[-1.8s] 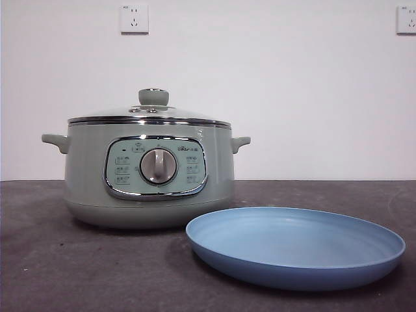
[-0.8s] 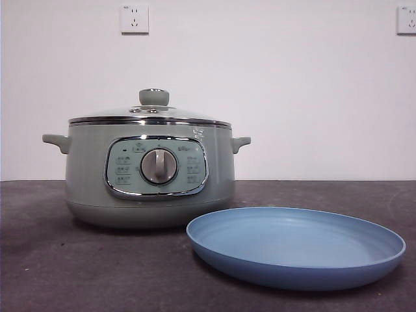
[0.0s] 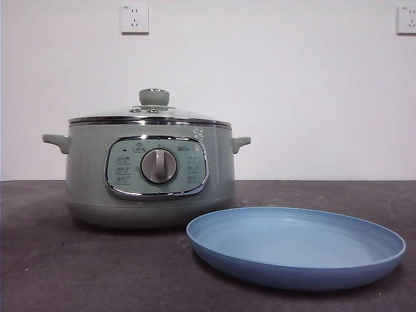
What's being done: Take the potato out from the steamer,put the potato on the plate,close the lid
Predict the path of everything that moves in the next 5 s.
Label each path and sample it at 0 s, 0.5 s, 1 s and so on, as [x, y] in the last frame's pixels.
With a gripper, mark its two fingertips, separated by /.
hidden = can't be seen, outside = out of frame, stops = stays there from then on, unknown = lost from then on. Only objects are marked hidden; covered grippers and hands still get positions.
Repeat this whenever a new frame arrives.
glass lid with knob: [150, 111] [150, 111] [150, 111] [150, 111] [150, 111] [150, 111] [150, 111] [150, 109] [147, 100] [114, 32] [86, 1]
left gripper: outside outside [64, 16]/[94, 0] [105, 53]/[139, 37] [138, 90]/[176, 76] [141, 104]/[180, 94] [143, 105]/[175, 99] [144, 102]/[168, 98] [140, 91]/[165, 87] [127, 40]/[153, 34] outside

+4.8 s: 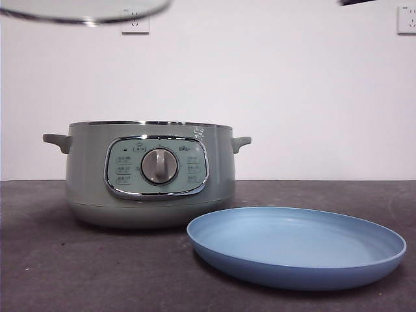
glass lid with knob: [86, 1] hidden hidden hidden hidden hidden hidden hidden hidden [93, 12] [147, 89]
orange-brown potato: hidden hidden hidden hidden hidden [217, 26] [279, 78] [292, 201] [286, 226] stops
right gripper: [312, 0]/[339, 3] [196, 1]/[237, 38] [136, 78]/[191, 104] [133, 149]/[183, 152] [148, 113]/[188, 118] [190, 14]/[235, 18] [245, 67]/[293, 60] [255, 193]/[302, 183] [252, 194]/[303, 189] [257, 125]/[323, 136] outside

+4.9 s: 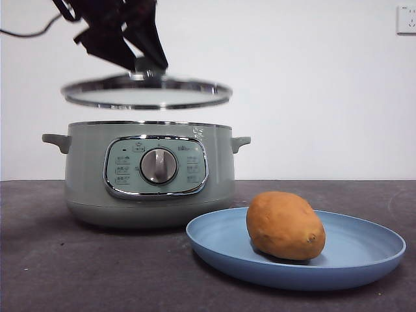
glass lid with knob: [147, 86] [150, 104] [151, 109] stops
left gripper: [138, 71]/[165, 67] [144, 95]/[169, 91] [145, 102]/[169, 98] [135, 86]/[170, 77] outside outside outside outside outside outside outside

